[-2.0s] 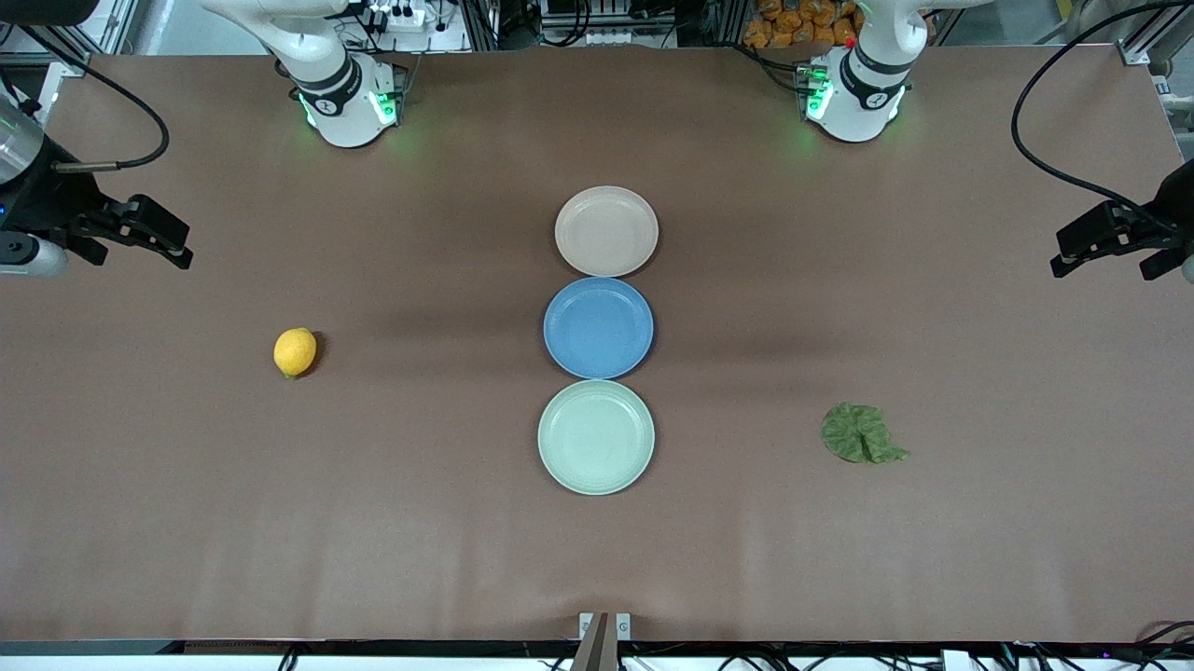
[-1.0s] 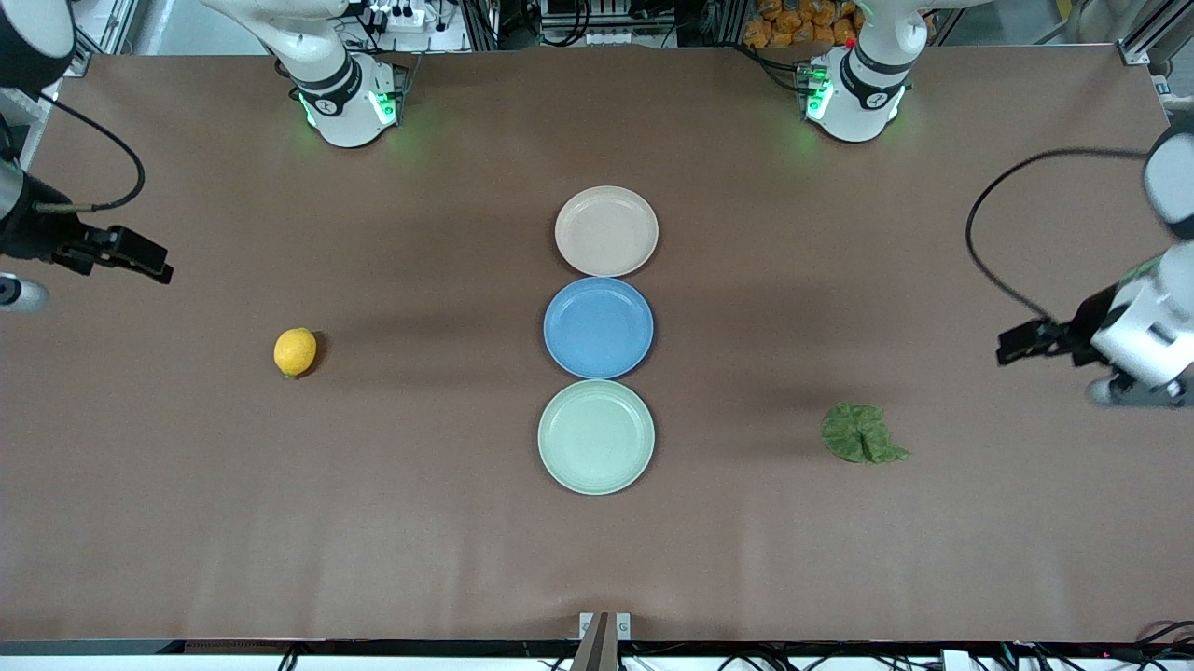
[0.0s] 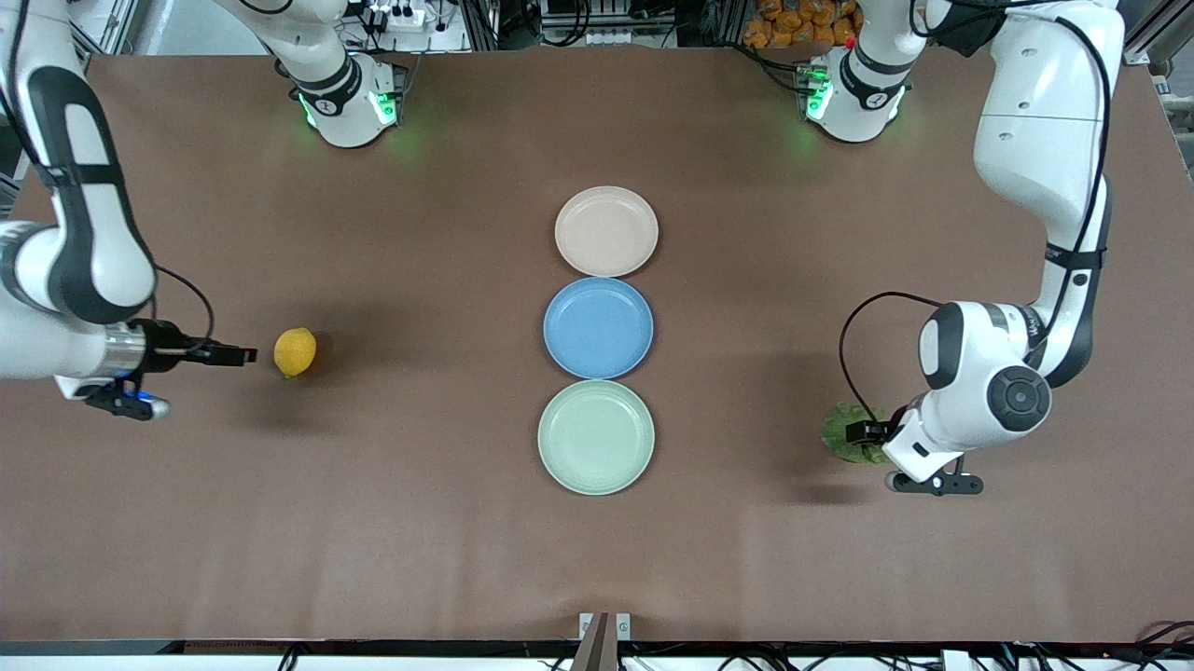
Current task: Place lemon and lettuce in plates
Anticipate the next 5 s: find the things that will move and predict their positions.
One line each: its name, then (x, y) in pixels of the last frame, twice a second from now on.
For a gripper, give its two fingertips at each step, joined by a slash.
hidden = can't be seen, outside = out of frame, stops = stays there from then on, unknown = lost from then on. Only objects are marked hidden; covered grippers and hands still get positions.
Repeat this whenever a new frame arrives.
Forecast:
yellow lemon: (295, 350) (295, 350) (295, 350) (293, 349) (293, 344) (354, 329) (458, 296) (540, 256) (582, 230) (583, 236) (585, 242)
green lettuce leaf: (860, 434) (860, 434) (860, 434) (868, 442) (829, 445) (747, 434) (669, 432) (622, 429) (594, 419) (581, 417) (571, 417)
robot's left gripper: (855, 440)/(907, 440) (848, 440)/(897, 440) (849, 440)/(878, 440) (866, 447)/(869, 447) (829, 455)/(831, 455) (751, 439)/(754, 439) (670, 437)/(672, 437) (620, 434)/(621, 433) (596, 425)/(598, 424) (586, 428)/(589, 424) (574, 421)/(578, 415)
robot's right gripper: (210, 345)/(252, 355) (253, 348)/(293, 358) (268, 345)/(307, 354) (278, 346)/(306, 353) (279, 340)/(305, 346) (332, 330)/(360, 340) (442, 295)/(472, 309) (526, 250)/(555, 266) (571, 224)/(598, 240) (572, 228)/(598, 244) (565, 235)/(597, 257)

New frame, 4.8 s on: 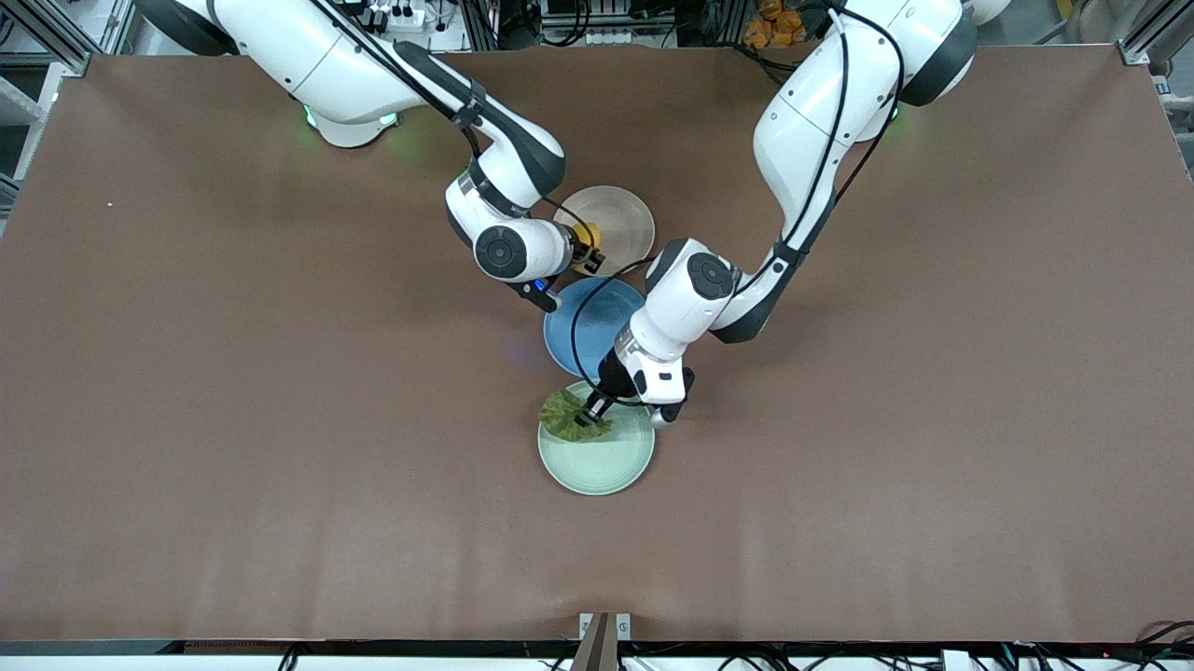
robot's left gripper: (577, 424)/(580, 419) (571, 427)/(583, 407) (611, 467)/(633, 431) (682, 430)/(729, 402) (817, 392)/(881, 380) (915, 354)/(987, 348) (955, 301)/(1031, 292) (980, 280)/(1058, 270) (995, 278)/(1072, 267) (1012, 278)/(1090, 268) (1012, 276)/(1091, 268)
robot's right gripper: (569, 234)/(595, 251) (561, 233)/(599, 259) (525, 240)/(569, 266) (396, 295)/(446, 314) (261, 323)/(316, 343) (159, 309)/(221, 332) (75, 267)/(145, 292) (60, 263)/(131, 288) (58, 269)/(130, 292) (58, 266)/(130, 288) (71, 264)/(143, 284)

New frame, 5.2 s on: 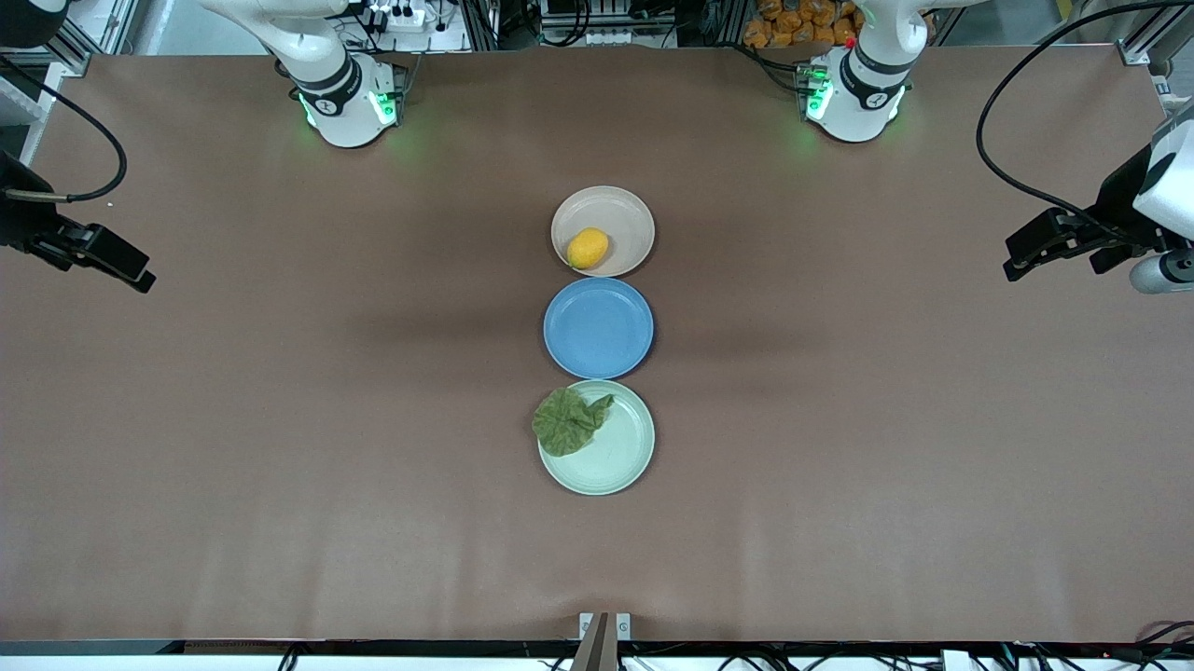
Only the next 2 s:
robot's right gripper: (74, 265)/(147, 285) (75, 264)/(147, 284) (76, 264)/(147, 285) (85, 268)/(162, 280) (97, 267)/(175, 275)

